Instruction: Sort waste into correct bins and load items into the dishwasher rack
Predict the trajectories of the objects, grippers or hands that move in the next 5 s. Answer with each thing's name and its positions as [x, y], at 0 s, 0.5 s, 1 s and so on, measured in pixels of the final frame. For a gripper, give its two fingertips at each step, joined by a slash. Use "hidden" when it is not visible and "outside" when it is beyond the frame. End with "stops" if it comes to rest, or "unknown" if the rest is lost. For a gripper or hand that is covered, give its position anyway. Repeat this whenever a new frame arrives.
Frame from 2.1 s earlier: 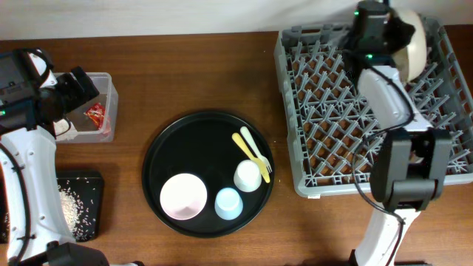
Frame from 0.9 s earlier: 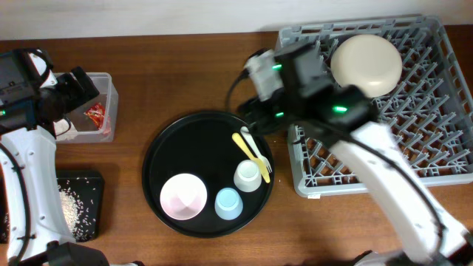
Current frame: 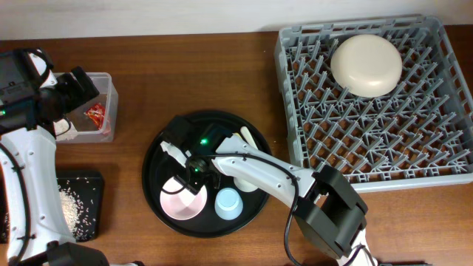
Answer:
small pink bowl: [183, 197] [183, 197] [183, 197] [213, 146] [398, 38] [367, 83] [354, 87] [347, 90] [337, 97] [329, 112] [328, 112]
robot's right gripper: [186, 187]/[200, 171] [189, 186]/[201, 172] [196, 181]/[197, 180] [232, 112]/[232, 112] [406, 45]/[406, 45] [376, 80]/[376, 80] [361, 82]/[362, 82] [354, 85]/[354, 85] [349, 96]/[350, 96] [307, 129]/[332, 115] [338, 101]/[338, 101]

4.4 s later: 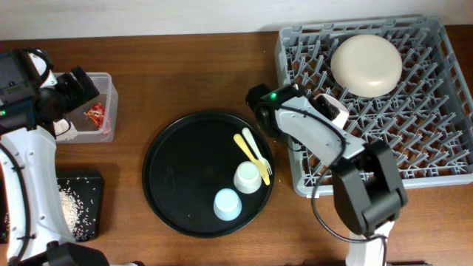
white cup: [248, 177] [248, 177] [248, 177] [248, 177] [248, 177] [248, 177] [248, 177] [249, 177] [261, 155] [372, 136] [402, 136]
robot's right gripper: [317, 128]/[338, 112] [342, 100]/[342, 100] [336, 97]/[336, 97] [336, 114]/[336, 114] [295, 114]/[296, 114] [232, 163]/[263, 151] [235, 175]/[266, 164] [242, 174]/[260, 168] [239, 155]/[260, 148] [375, 113]/[397, 120] [408, 121]/[428, 131]

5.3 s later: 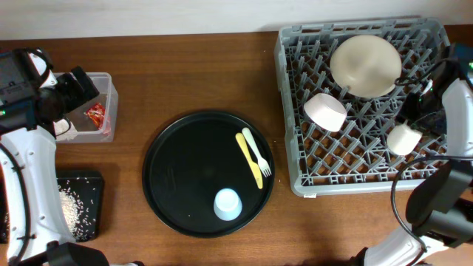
light blue cup: [228, 205] [228, 205] [228, 205] [228, 205] [228, 205] [228, 205] [228, 204] [231, 203] [247, 177] [329, 142] [369, 132]
robot's right gripper: [401, 124]/[420, 133] [396, 126]/[417, 136] [392, 127]/[420, 140] [364, 113]/[392, 124] [238, 157]/[262, 143] [211, 212]/[236, 188] [217, 210]/[242, 188] [225, 205]/[239, 194] [216, 193]/[231, 181] [357, 121]/[377, 126] [363, 127]/[382, 132]

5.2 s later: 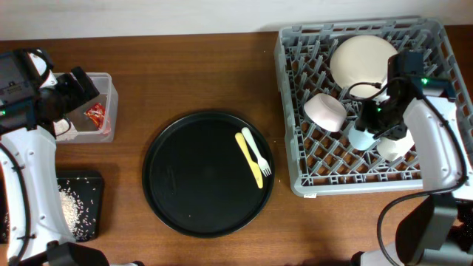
light blue cup: [363, 134] [358, 136] [357, 140] [354, 141] stops
robot's right gripper: [359, 127]/[378, 132] [355, 130]/[373, 135] [353, 135]/[372, 140] [347, 134]/[378, 142] [261, 140]/[294, 128] [227, 174]/[244, 160] [243, 163]/[259, 152] [248, 180]/[264, 173] [249, 191]/[265, 186] [251, 186]/[267, 180] [254, 180]/[269, 174]

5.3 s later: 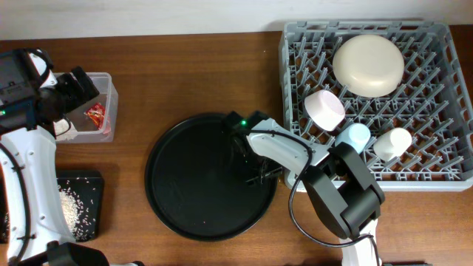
yellow plastic knife: hidden [250, 156] [249, 158] [249, 159] hidden hidden hidden [257, 155] [306, 133] [355, 111] [392, 94]
robot's right gripper: [256, 184]/[272, 178] [251, 175]/[267, 169] [257, 175]/[267, 171] [260, 176]/[267, 173] [259, 178]/[269, 174] [258, 180]/[268, 176] [260, 180]/[265, 178] [257, 176]/[265, 173] [262, 177]/[263, 177] [278, 164]/[278, 163] [347, 137]/[347, 137]

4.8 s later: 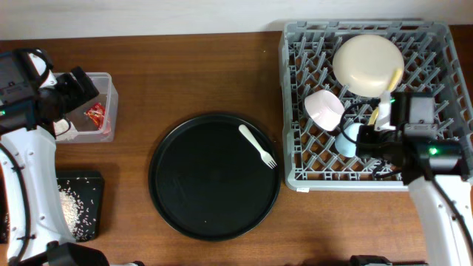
yellow plastic knife: [385, 98] [403, 88] [421, 79] [429, 84] [406, 108] stops
white plastic fork: [258, 147] [258, 147] [258, 147] [258, 147] [258, 147] [258, 147] [258, 147] [270, 134] [309, 112] [431, 98] [415, 117]
robot's right gripper: [365, 138]/[366, 138] [360, 122]/[361, 122] [432, 105]/[432, 105] [429, 116]/[433, 116] [417, 86]/[417, 86] [255, 127]/[263, 122] [254, 147]/[265, 140] [256, 152]/[259, 150] [307, 108]/[308, 108] [427, 92]/[428, 92] [403, 106]/[426, 108]

